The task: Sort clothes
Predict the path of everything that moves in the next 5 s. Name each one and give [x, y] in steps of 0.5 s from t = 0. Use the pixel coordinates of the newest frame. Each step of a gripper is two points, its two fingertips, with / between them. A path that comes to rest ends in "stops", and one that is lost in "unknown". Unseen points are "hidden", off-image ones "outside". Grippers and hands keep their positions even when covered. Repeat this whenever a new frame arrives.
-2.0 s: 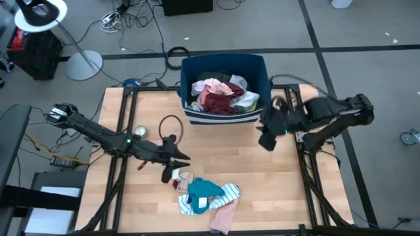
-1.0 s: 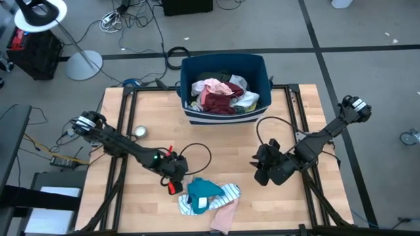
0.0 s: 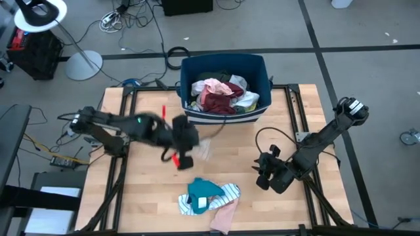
beige and maroon sock: [201, 148] [207, 87] [201, 90] hidden hidden hidden [196, 99] stops
teal sock with white label: [207, 192] [207, 192] [207, 192] [207, 192] [207, 192] [207, 192] [207, 192] [212, 172] [220, 139] [229, 95] [234, 83]
robot's left gripper: [198, 144]/[198, 144] [201, 79]/[201, 79] [202, 77]/[203, 78] [201, 96]/[203, 100] [213, 125]/[213, 132] [211, 150]/[211, 156] [201, 156]/[201, 162] [197, 157]/[197, 163] [195, 157]/[195, 163] stops
robot's right gripper: [252, 167]/[254, 162] [247, 169]/[248, 164] [246, 170]/[247, 165] [246, 174]/[247, 169] [242, 182]/[242, 176] [228, 193]/[227, 187] [223, 194]/[222, 188] [222, 187]/[222, 186] [227, 147]/[227, 147] [242, 78]/[242, 78] [244, 79]/[245, 77]

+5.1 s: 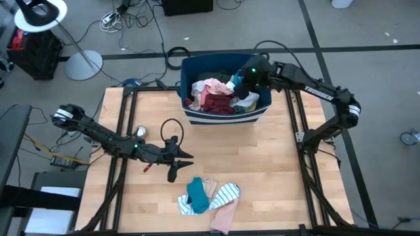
teal sock with white label: [236, 81] [242, 84] [247, 88] stops
teal sock: [198, 195] [198, 195] [198, 195] [198, 195] [198, 195] [198, 171] [199, 133] [200, 94] [199, 83] [196, 87] [193, 89]
robot's left gripper: [194, 157]/[194, 163] [194, 158]/[194, 163] [195, 161]/[195, 166] [196, 172]/[197, 177] [195, 179]/[196, 183] [195, 178]/[195, 178] [199, 149]/[199, 149] [196, 80]/[196, 80] [197, 73]/[198, 74] [194, 73]/[198, 78] [189, 101]/[191, 107]
robot's right gripper: [241, 81]/[244, 79] [252, 81]/[258, 76] [266, 103]/[271, 97] [266, 124]/[270, 118] [258, 144]/[262, 138] [253, 160]/[255, 154] [252, 163]/[254, 156] [251, 164]/[253, 158] stops

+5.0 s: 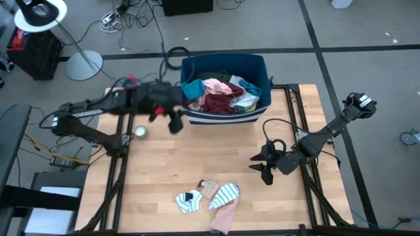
beige and maroon sock: [208, 189] [208, 189] [208, 189] [208, 186] [214, 165] [227, 124] [244, 81] [252, 91] [254, 94] stops
robot's left gripper: [189, 101]/[191, 107] [185, 143]/[185, 149] [182, 154]/[183, 160] [182, 155]/[182, 160] [182, 155]/[183, 160] [183, 154]/[184, 160] [184, 151]/[185, 157] [184, 152]/[186, 157] [184, 164]/[185, 169] [186, 180]/[187, 185] [186, 192]/[187, 197]
robot's right gripper: [249, 167]/[251, 160] [240, 177]/[241, 170] [221, 182]/[221, 174] [213, 184]/[214, 178] [222, 161]/[222, 161] [233, 125]/[233, 125] [251, 84]/[251, 84] [254, 83]/[259, 79] [267, 105]/[271, 99] [266, 122]/[269, 115] [265, 135]/[268, 128]

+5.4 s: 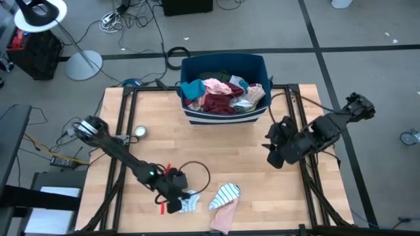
white striped sock: [188, 201] [184, 176] [199, 126] [200, 111] [200, 97] [200, 88] stops
white striped sock: [225, 196] [225, 196] [225, 196] [225, 196] [225, 196] [225, 196] [225, 196] [225, 196] [224, 194] [226, 174] [232, 130]
robot's left gripper: [184, 195]/[184, 195] [182, 174]/[182, 174] [194, 128]/[194, 128] [205, 81]/[205, 82] [201, 84]/[204, 88] [203, 110]/[205, 115] [202, 144]/[203, 150] [198, 157]/[198, 162] stops
robot's right gripper: [263, 145]/[266, 137] [265, 154]/[268, 147] [255, 165]/[258, 159] [251, 168]/[252, 162] [251, 169]/[252, 163] [250, 170]/[251, 164] [244, 175]/[244, 168] [236, 188]/[236, 180] [235, 189]/[236, 182] [235, 178]/[235, 178] [237, 145]/[237, 145]

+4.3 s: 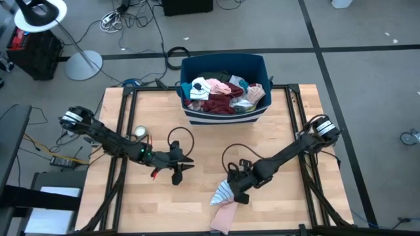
white striped sock: [224, 192] [230, 148] [236, 104] [238, 85] stops
pink sock: [226, 210] [226, 210] [226, 210] [226, 210] [226, 210] [226, 210] [226, 210] [226, 210] [226, 210] [226, 209] [226, 171]
robot's left gripper: [194, 161]/[195, 166] [196, 159]/[197, 164] [196, 160]/[197, 164] [196, 160]/[197, 165] [196, 160]/[197, 165] [196, 160]/[197, 165] [200, 162]/[201, 167] [215, 177]/[214, 182] [223, 187]/[222, 192] [224, 187]/[224, 188] [232, 148]/[232, 148]
robot's right gripper: [236, 184]/[236, 184] [236, 164]/[236, 164] [237, 112]/[237, 112] [246, 73]/[247, 73] [239, 85]/[243, 80] [249, 88]/[255, 81] [258, 121]/[261, 112] [251, 153]/[254, 144] [252, 169]/[254, 161] [253, 172]/[255, 164] [250, 174]/[253, 165]

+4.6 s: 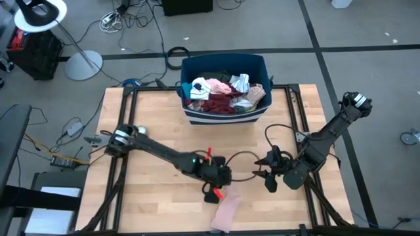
pink sock: [226, 208] [226, 161] [226, 114] [227, 88] stops
robot's left gripper: [225, 184]/[225, 184] [234, 133]/[234, 133] [222, 64]/[222, 64] [214, 75]/[215, 76] [210, 91]/[212, 94] [208, 87]/[210, 91] [206, 94]/[207, 98] [190, 121]/[190, 126] [177, 135]/[177, 139] [174, 141]/[174, 145] [174, 141]/[174, 145]
robot's right gripper: [253, 172]/[255, 164] [250, 173]/[252, 164] [249, 171]/[251, 162] [248, 170]/[251, 161] [248, 170]/[251, 161] [250, 174]/[251, 164] [250, 174]/[250, 164] [248, 173]/[249, 163] [247, 171]/[248, 162] [247, 169]/[249, 159] [261, 146]/[263, 137]

